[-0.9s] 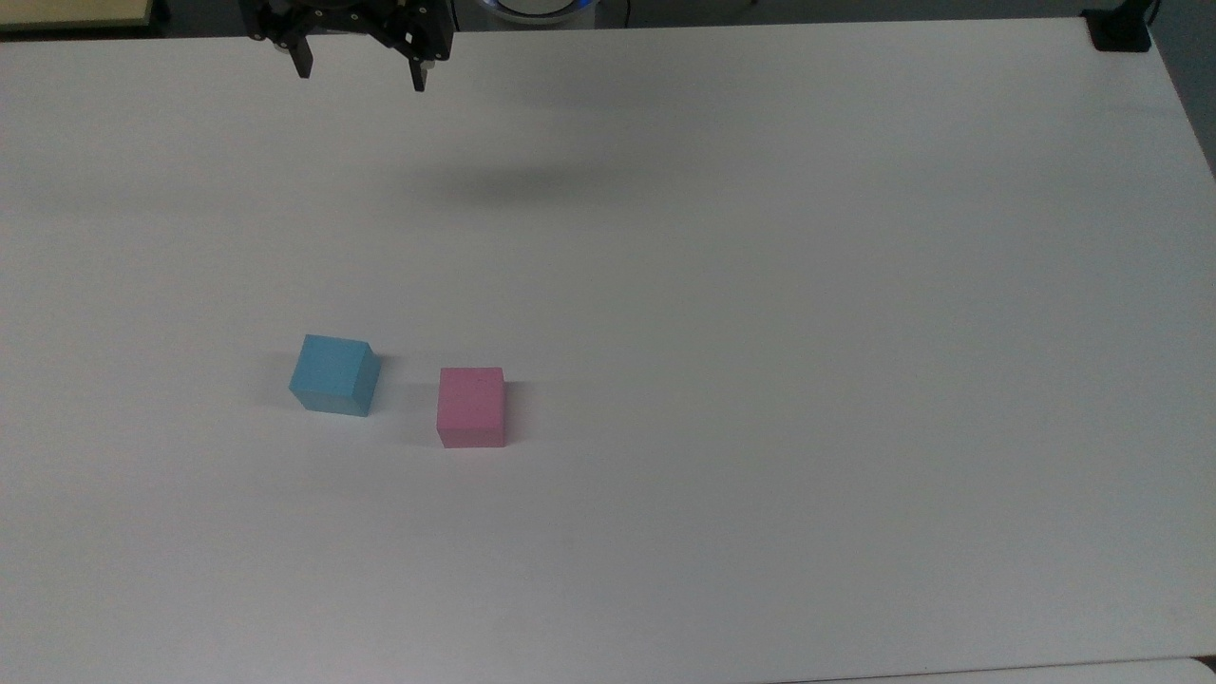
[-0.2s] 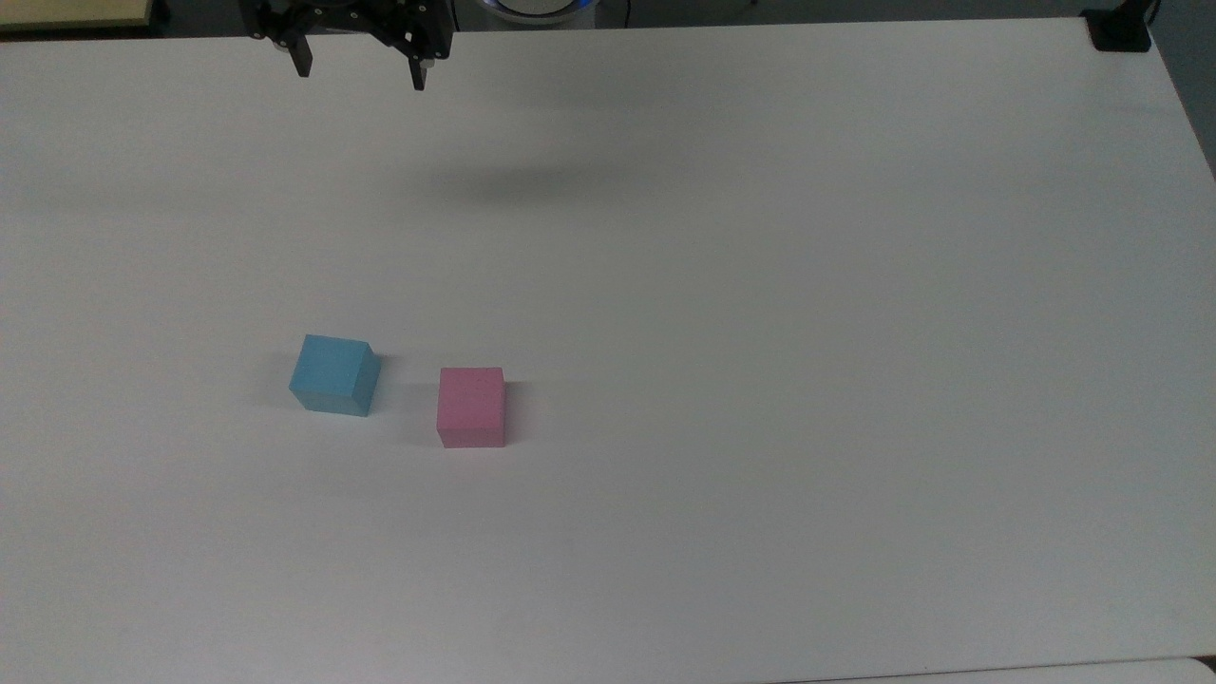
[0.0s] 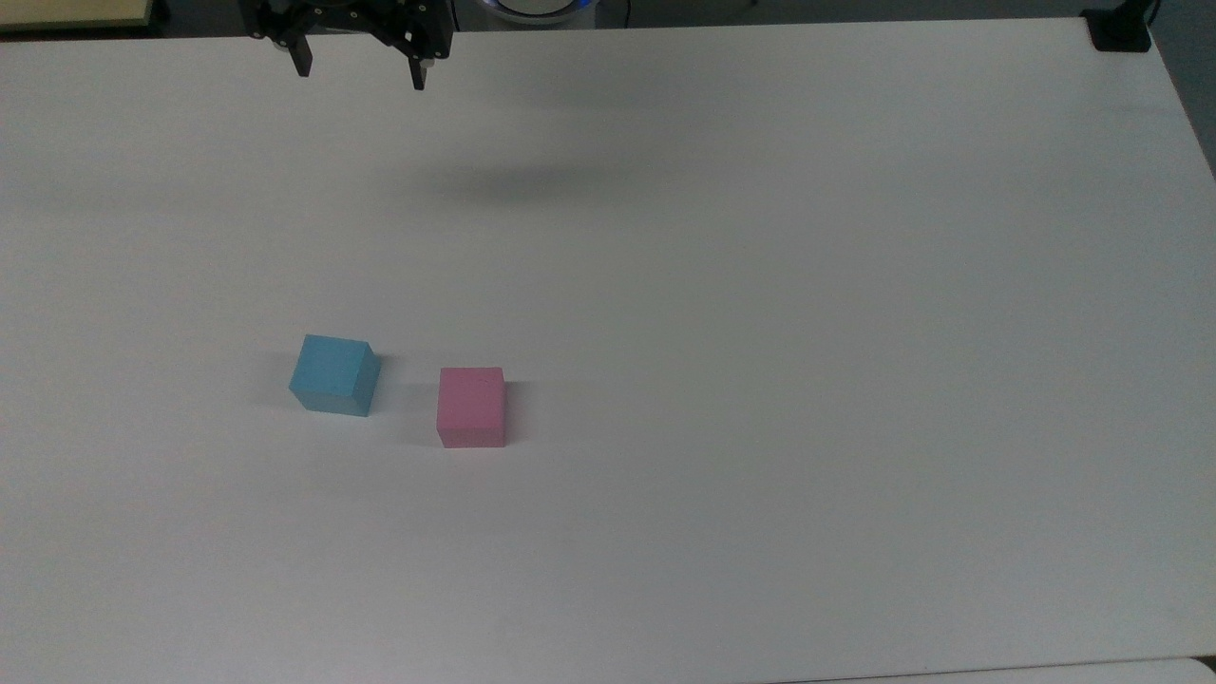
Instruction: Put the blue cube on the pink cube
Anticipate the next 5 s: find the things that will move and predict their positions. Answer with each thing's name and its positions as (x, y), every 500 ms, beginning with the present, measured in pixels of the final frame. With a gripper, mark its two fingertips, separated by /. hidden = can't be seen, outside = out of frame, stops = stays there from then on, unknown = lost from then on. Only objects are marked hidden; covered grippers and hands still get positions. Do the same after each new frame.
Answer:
blue cube: (334, 374) (334, 374) (334, 374) (334, 374) (331, 374) (335, 374) (431, 383) (471, 386) stops
gripper: (310, 70)/(415, 81) (276, 131)/(380, 145) (280, 285)/(372, 300) (277, 328)/(365, 345) (287, 348)/(370, 365) (317, 360)/(373, 376) (405, 359)/(462, 371) (445, 364)/(504, 373) (415, 333)/(510, 350) (395, 178)/(499, 199) (356, 65)/(459, 85)

